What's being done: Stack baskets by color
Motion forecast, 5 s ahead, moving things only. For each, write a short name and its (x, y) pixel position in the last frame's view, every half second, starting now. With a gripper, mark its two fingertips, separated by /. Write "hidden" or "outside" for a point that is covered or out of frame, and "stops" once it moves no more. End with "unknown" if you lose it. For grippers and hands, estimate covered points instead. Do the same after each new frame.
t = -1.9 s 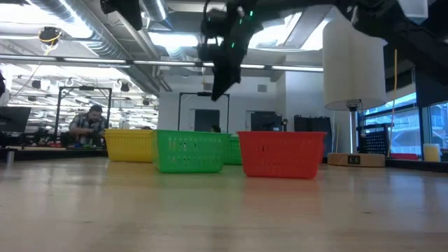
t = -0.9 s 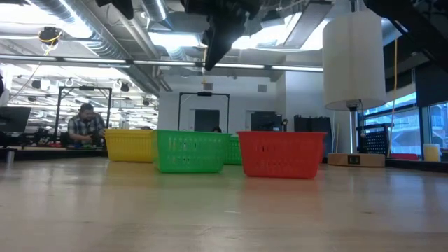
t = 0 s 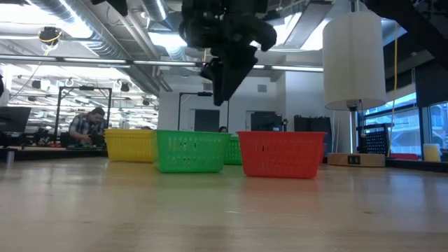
green plastic basket: (191, 151) (191, 151) (191, 151) (191, 151) (192, 151) (192, 151) (182, 137) (182, 86) (221, 95) (228, 107) (235, 118)
right gripper: (216, 106)/(219, 104) (190, 107)/(194, 108) (181, 117)/(185, 118) (179, 125)/(183, 126) (184, 140)/(190, 141) (194, 154)/(202, 153) (200, 137)/(204, 137) (209, 85)/(212, 85) (241, 90)/(244, 90) (244, 103)/(247, 103) (248, 116)/(251, 116)

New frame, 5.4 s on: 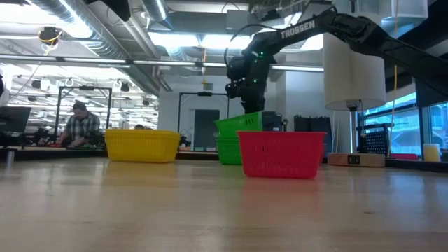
green plastic basket: (240, 127) (240, 132) (239, 137) (239, 142) (238, 144) (237, 146) (236, 147) (236, 147) (234, 147) stops
right gripper: (251, 127)/(253, 127) (249, 127)/(252, 127) (247, 128)/(250, 128) (246, 128)/(249, 128) (245, 131)/(248, 131) (245, 135)/(247, 135) (238, 136)/(241, 136) (228, 137)/(231, 137) (215, 136)/(218, 136) (221, 109)/(224, 109) (238, 77)/(241, 77)

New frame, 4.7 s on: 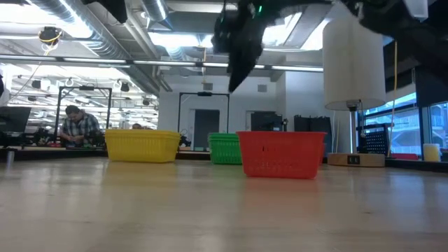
red plastic basket: (281, 154) (281, 154) (281, 154) (281, 154) (281, 154) (281, 154) (277, 132) (274, 137) (265, 154) (265, 154) (269, 142)
right gripper: (229, 92)/(232, 92) (244, 67)/(248, 67) (263, 54)/(267, 54) (286, 92)/(290, 92) (280, 115)/(283, 115) (273, 138)/(277, 139) (275, 149)/(278, 149) (272, 145)/(275, 145) (263, 130)/(267, 130) (274, 144)/(277, 144) (278, 135)/(281, 135)

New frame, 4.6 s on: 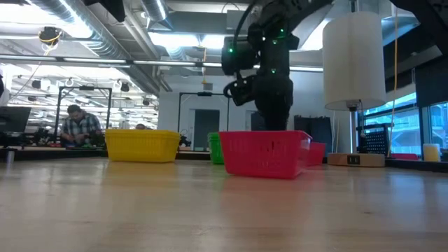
red plastic basket: (265, 154) (270, 139) (275, 124) (280, 109) (286, 112) (288, 116) (294, 126) (294, 131) (285, 130) (283, 141) (283, 144)
red plastic basket: (297, 153) (297, 153) (297, 153) (297, 153) (297, 153) (297, 153) (297, 153) (295, 154) (286, 153) stops
right gripper: (276, 146)/(279, 146) (279, 132)/(282, 132) (281, 118)/(284, 118) (284, 104)/(287, 104) (294, 109)/(297, 109) (296, 112)/(299, 112) (301, 121)/(304, 121) (299, 129)/(302, 129) (291, 127)/(294, 127) (286, 129)/(289, 128) outside

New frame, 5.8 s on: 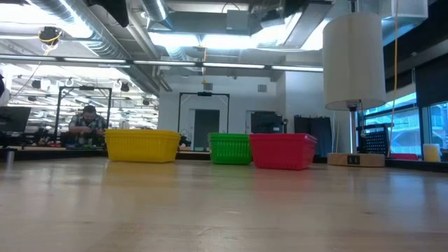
red plastic basket: hidden hidden hidden hidden hidden hidden hidden hidden hidden (339, 71) (303, 103)
right gripper: outside outside outside outside outside outside outside outside outside (335, 69)/(338, 69) (302, 100)/(305, 100)
left gripper: (123, 29)/(128, 25) (122, 28)/(127, 24) (122, 27)/(127, 24) (122, 26)/(127, 23) (123, 25)/(128, 22) (125, 22)/(130, 20) (125, 22)/(130, 20) (125, 22)/(130, 20) (125, 22)/(130, 20) (126, 22)/(131, 19) (130, 20)/(134, 18)

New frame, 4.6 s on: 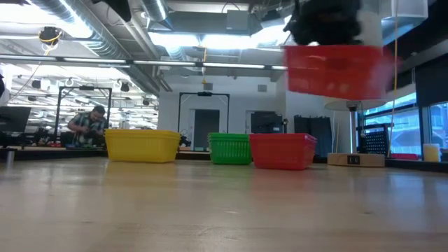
red plastic basket: (282, 149) (282, 149) (296, 150) (299, 150) (299, 150) (303, 150) stops
red plastic basket: (282, 153) (282, 153) (296, 154) (299, 155) (299, 155) (304, 155) stops
red plastic basket: (339, 71) (293, 111) (299, 126) (303, 128) (304, 126) (305, 139) (305, 145) stops
right gripper: (335, 69)/(338, 69) (294, 108)/(297, 108) (300, 123)/(303, 123) (298, 120)/(301, 120) (298, 113)/(301, 113) (297, 123)/(300, 122) (300, 106)/(304, 105) (301, 62)/(305, 61) outside (390, 15)/(394, 16) (382, 12)/(384, 14)
left gripper: (127, 22)/(131, 19) (130, 20)/(134, 17) (131, 22)/(136, 19) (132, 23)/(136, 21) (132, 24)/(136, 22) (132, 24)/(136, 22) (129, 27)/(133, 24) (113, 12)/(118, 10) outside outside (34, 7)/(39, 6)

